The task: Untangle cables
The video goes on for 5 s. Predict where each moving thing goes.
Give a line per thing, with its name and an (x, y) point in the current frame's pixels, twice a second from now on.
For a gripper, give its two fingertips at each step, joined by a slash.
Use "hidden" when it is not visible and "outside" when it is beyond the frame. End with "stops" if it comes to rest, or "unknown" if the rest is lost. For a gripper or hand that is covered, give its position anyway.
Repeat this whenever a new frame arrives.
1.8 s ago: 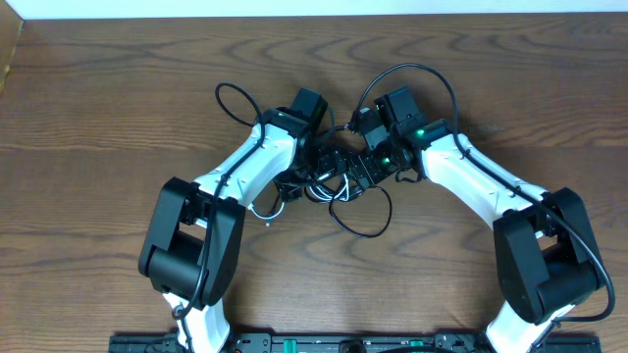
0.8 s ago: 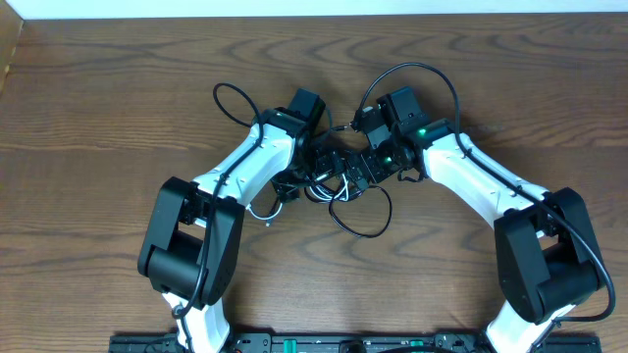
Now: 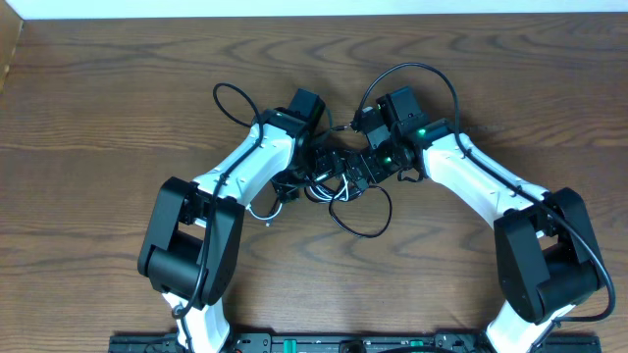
robot's left gripper: (301, 195)/(340, 176) (301, 195)/(340, 176) (299, 187)/(338, 169) (295, 160)/(297, 160) (307, 196)/(313, 194) (315, 193)/(329, 189) (307, 191)/(322, 184) (308, 189)/(323, 182) (307, 180)/(317, 176) (314, 185)/(323, 180) (315, 186)/(326, 180)
robot's right gripper: (345, 175)/(379, 155) (345, 175)/(379, 155) (346, 174)/(380, 154) (343, 162)/(367, 152) (352, 167)/(357, 164) (362, 161)/(362, 161) (360, 161)/(363, 160) (348, 165)/(366, 158) (342, 170)/(365, 162) (360, 166)/(366, 163) (354, 168)/(370, 161)

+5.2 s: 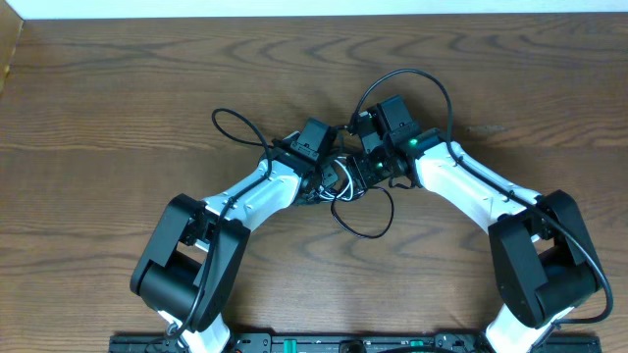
black cable bundle: (341, 183) (341, 188) (340, 189) (339, 189) (337, 191) (334, 193) (330, 195) (322, 199) (315, 200) (310, 198) (309, 198)
white cable: (327, 180) (328, 183) (328, 184) (329, 184) (328, 185) (326, 187) (324, 189) (316, 194) (308, 195) (302, 192) (301, 191)
robot's left gripper: (316, 186)/(326, 180) (321, 184)/(322, 183) (317, 183)/(324, 179) (308, 195)/(316, 189) (315, 200)/(323, 195) (308, 205)/(309, 204) (305, 204)/(306, 203) (291, 206)/(292, 205) (299, 154)/(300, 154) (266, 183)/(268, 183) (246, 181)/(247, 181)
robot's right gripper: (346, 173)/(365, 164) (340, 180)/(360, 170) (338, 179)/(363, 166) (344, 177)/(360, 168) (347, 176)/(361, 168) (356, 171)/(363, 167) (343, 180)/(363, 168) (341, 181)/(364, 168) (341, 182)/(365, 167) (337, 181)/(370, 163) (325, 184)/(352, 168)

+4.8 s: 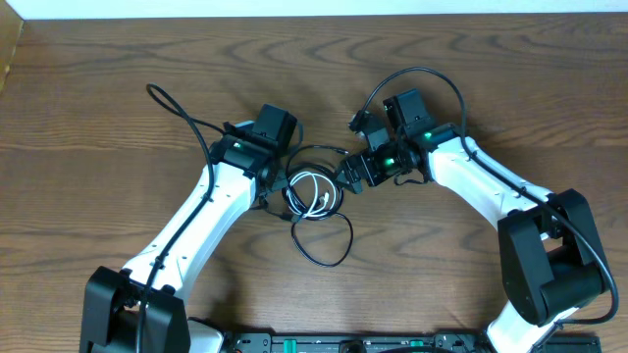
robot's left gripper: (254, 181)/(256, 181) (248, 187)/(250, 187) (247, 166)/(252, 163) (239, 162)/(244, 160) (245, 166)/(249, 165) stops
robot's right gripper: (333, 180)/(363, 164) (321, 188)/(342, 173) (316, 179)/(323, 174) (297, 195)/(300, 192) (319, 204)/(325, 200) (314, 197)/(333, 191) (311, 193)/(328, 190) (300, 184)/(321, 179) (296, 189)/(317, 181) (281, 181)/(300, 170) (299, 198)/(316, 188)

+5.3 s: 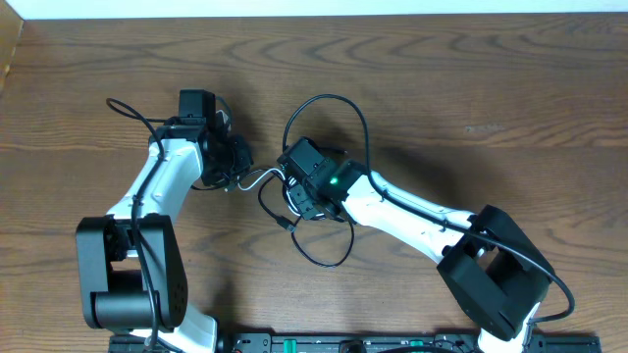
robot's right gripper: (300, 198)/(318, 188) (306, 206)/(324, 197) (304, 207)/(316, 202) (289, 222)/(299, 217) (286, 258)/(296, 251) (314, 266)/(338, 248) (340, 260)/(367, 238) (398, 237)/(441, 221) (388, 195)/(424, 187) (317, 193)/(321, 191) (298, 208)/(304, 204)

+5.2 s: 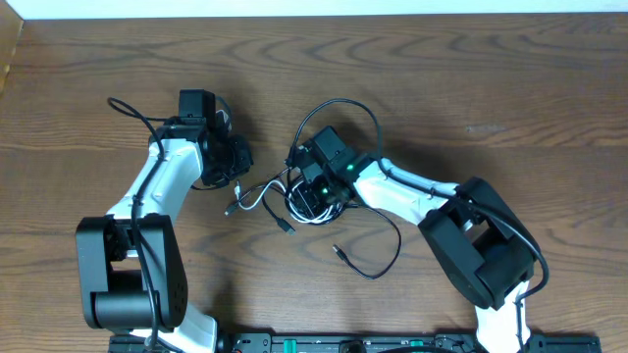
black cable bundle: (319, 201) (325, 183) (321, 165) (316, 148) (307, 139) (300, 150) (303, 164) (308, 177) (311, 184) (307, 181) (300, 179)
white cable: (302, 199) (313, 169) (322, 145) (317, 122) (303, 116) (296, 128) (301, 144) (307, 161) (310, 169) (304, 166) (295, 167)
robot's left gripper: (245, 166)/(249, 164) (263, 160)/(268, 159) (262, 154)/(268, 152) (260, 160)/(270, 156) (271, 154)/(278, 154) (258, 153)/(269, 152) (260, 173)/(273, 169) (275, 144)/(279, 145) (273, 143)/(277, 144) (282, 146)/(288, 148) (287, 147)/(287, 147)
robot's right gripper: (296, 203)/(296, 203) (310, 156)/(310, 156) (316, 123)/(316, 123) (319, 104)/(319, 104) (304, 98)/(304, 98) (297, 114)/(297, 114) (297, 114)/(297, 114) (299, 128)/(299, 128) (309, 152)/(309, 152) (297, 151)/(297, 151) (293, 150)/(294, 151)

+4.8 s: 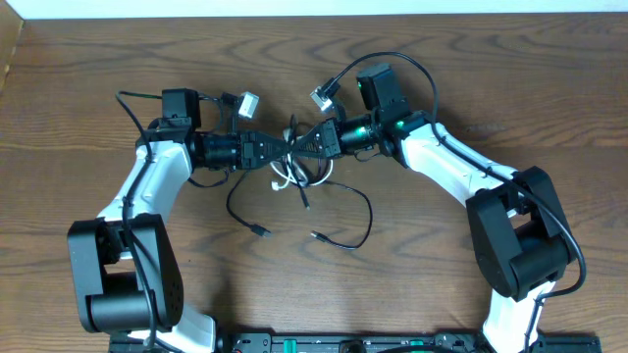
black cable bundle: (301, 179) (297, 178) (294, 179) (294, 179) (297, 179) (297, 179) (297, 176) (299, 167) (287, 165) (284, 167) (282, 170)
white cable: (297, 168) (292, 166) (287, 166) (287, 168) (295, 169) (295, 169) (291, 167) (303, 164) (284, 155) (279, 157) (275, 159)
robot's left gripper: (288, 147)/(289, 147) (278, 147)/(279, 147) (267, 148)/(268, 147) (273, 151)/(274, 151) (286, 150)/(287, 150) (288, 149)/(288, 150) (286, 149)/(287, 149) (258, 141)/(259, 141) (239, 139)/(239, 139) (234, 146)/(235, 145) (223, 164)/(233, 145)
robot's right gripper: (293, 151)/(293, 151) (308, 147)/(318, 152) (299, 174)/(314, 174) (307, 169)/(319, 164) (301, 177)/(308, 169) (289, 174)/(294, 168) (286, 161)/(289, 158) (302, 165)/(312, 159) (320, 173)/(337, 164) (307, 178)/(328, 173) (297, 175)/(319, 174)

